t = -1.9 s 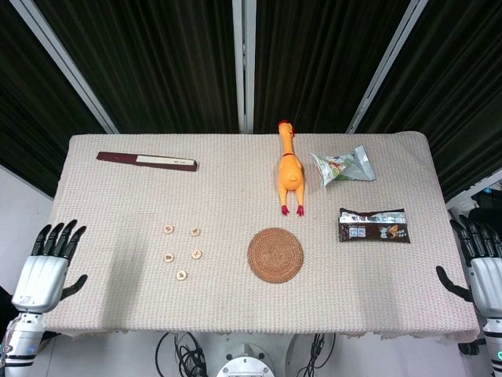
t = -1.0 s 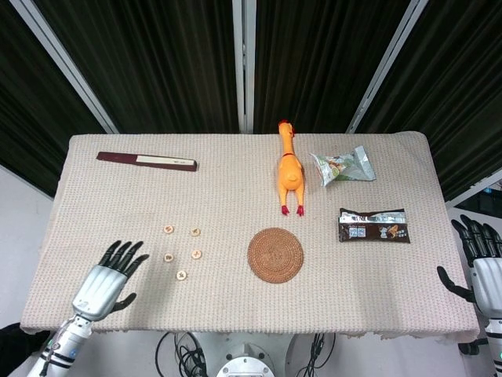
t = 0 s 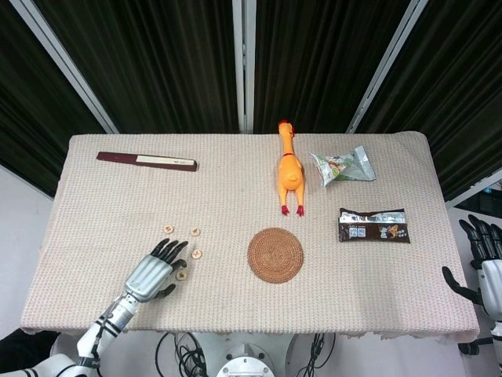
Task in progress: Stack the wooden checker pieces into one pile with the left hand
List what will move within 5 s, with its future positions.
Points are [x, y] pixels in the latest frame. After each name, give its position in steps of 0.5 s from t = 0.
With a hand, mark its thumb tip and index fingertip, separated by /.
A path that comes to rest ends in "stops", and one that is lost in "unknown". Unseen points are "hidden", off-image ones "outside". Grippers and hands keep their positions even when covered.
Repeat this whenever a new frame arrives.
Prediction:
round wooden checker piece: [181, 275] [180, 276] [180, 277] [180, 276] [179, 276] [169, 263] [168, 259] stops
left robot hand: [174, 286]/[185, 265] [175, 283]/[181, 269] [176, 283]/[181, 271] [177, 282]/[184, 269] [177, 281]/[181, 269] [167, 268]/[171, 256] [167, 265]/[171, 252] [166, 263]/[171, 250] [167, 263]/[172, 250] [169, 243]/[173, 228] [162, 236]/[166, 221]

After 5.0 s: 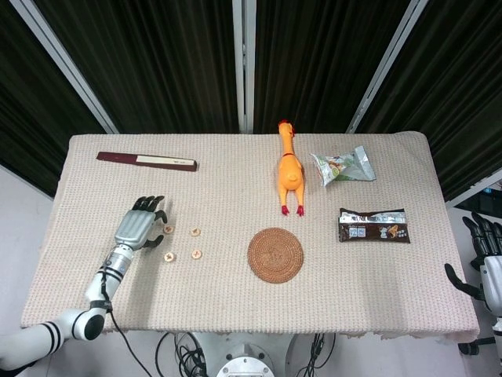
round wooden checker piece: [169, 229] [169, 229] [168, 231] [173, 240] [168, 259] [168, 257] [169, 256] [169, 256] hidden hidden hidden
left robot hand: [162, 236]/[166, 221] [167, 236]/[171, 222] [168, 236]/[170, 225] [173, 246]/[176, 233] [167, 265]/[171, 253] [167, 263]/[170, 251] [168, 262]/[171, 250] [169, 263]/[174, 249] [184, 264]/[189, 248] [192, 261]/[196, 246] [195, 260]/[197, 247]

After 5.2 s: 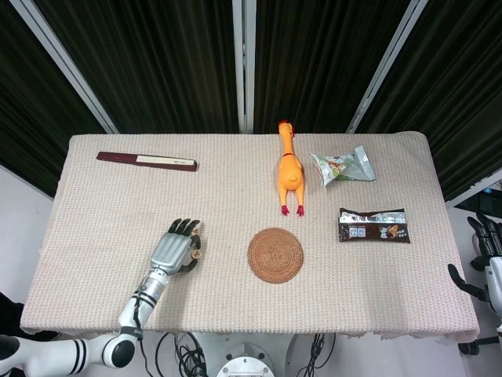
round wooden checker piece: [196, 254] [191, 255] [176, 256] [166, 256] [167, 256] [168, 256] [168, 256] hidden hidden hidden hidden
left robot hand: [195, 260]/[198, 248] [191, 261]/[193, 249] [175, 262]/[178, 249] [165, 262]/[167, 249] [167, 261]/[169, 249] [170, 263]/[173, 248] [180, 258]/[184, 240] [189, 245]/[193, 228] [192, 241]/[195, 225] stops

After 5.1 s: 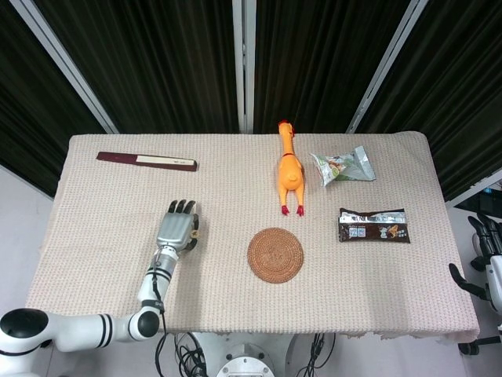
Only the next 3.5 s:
round wooden checker piece: [195, 234] [197, 235] [171, 255] stops
left robot hand: [195, 240]/[196, 229] [197, 241]/[198, 229] [171, 262]/[173, 249] [165, 262]/[166, 249] [167, 262]/[168, 250] [167, 261]/[169, 249] [157, 261]/[160, 239] [138, 260]/[143, 221]
right robot hand: [451, 265]/[470, 218] [447, 265]/[464, 218] [441, 267]/[454, 221] [440, 268]/[452, 221] [442, 266]/[456, 220] stops

